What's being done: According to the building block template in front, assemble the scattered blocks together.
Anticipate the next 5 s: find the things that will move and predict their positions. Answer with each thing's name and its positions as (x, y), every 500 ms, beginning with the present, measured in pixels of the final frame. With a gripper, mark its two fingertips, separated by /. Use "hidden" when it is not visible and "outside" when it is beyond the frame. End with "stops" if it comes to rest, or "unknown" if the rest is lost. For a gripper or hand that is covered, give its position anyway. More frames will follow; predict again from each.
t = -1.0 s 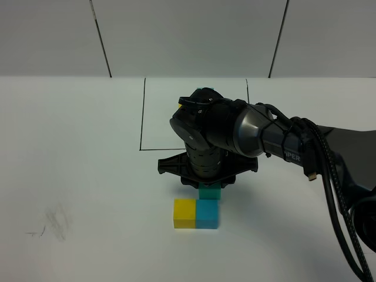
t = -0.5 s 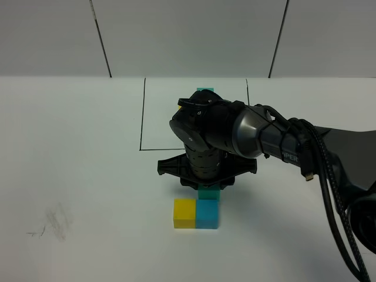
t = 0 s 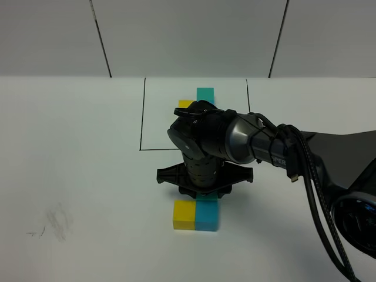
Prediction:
black robot gripper: (194, 197)/(220, 197) (193, 199)/(219, 199) (193, 199)/(219, 199) (193, 199)/(219, 199) (193, 199)/(219, 199) (193, 199)/(219, 199) (191, 197)/(221, 197) (188, 175)/(226, 171) (186, 156)/(228, 150) outside outside

